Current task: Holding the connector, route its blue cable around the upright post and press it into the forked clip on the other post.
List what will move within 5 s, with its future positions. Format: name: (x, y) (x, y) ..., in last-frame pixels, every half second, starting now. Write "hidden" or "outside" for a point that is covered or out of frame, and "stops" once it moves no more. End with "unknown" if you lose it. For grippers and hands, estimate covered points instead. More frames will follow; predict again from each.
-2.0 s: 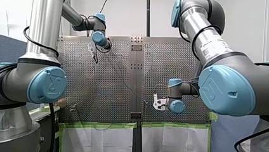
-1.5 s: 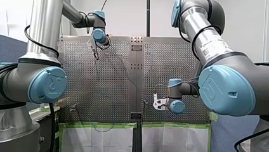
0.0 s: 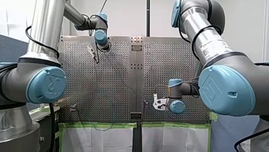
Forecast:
blue cable with connector: (117, 94) (117, 95) (118, 97) (118, 98) (119, 100) (119, 101) (119, 103) (120, 105) (120, 106) stops
robot's left gripper: (106, 47) (105, 51) (111, 55) (111, 63) (114, 71) (115, 80) (118, 90) (121, 99) (125, 102) (128, 102) (129, 105)

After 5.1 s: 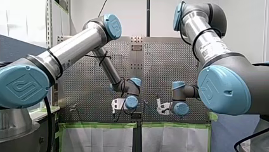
robot's left gripper: (129, 105) (131, 109) (132, 107) (131, 107) (132, 107) (133, 107) (134, 107) (137, 105) (139, 105) (139, 104) (141, 104)
robot's right gripper: (169, 106) (170, 107) (168, 105) (168, 105) (168, 105) (169, 105) (170, 104) (171, 103) (173, 103) (174, 102) (175, 102)

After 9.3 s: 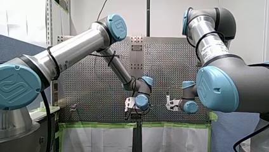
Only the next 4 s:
blue cable with connector: (126, 107) (126, 106) (125, 106) (125, 105) (125, 104) (124, 103) (124, 102) (123, 100) (121, 98)
robot's left gripper: (145, 106) (145, 104) (144, 101) (140, 97) (134, 96) (131, 92) (128, 86) (123, 80) (120, 71)

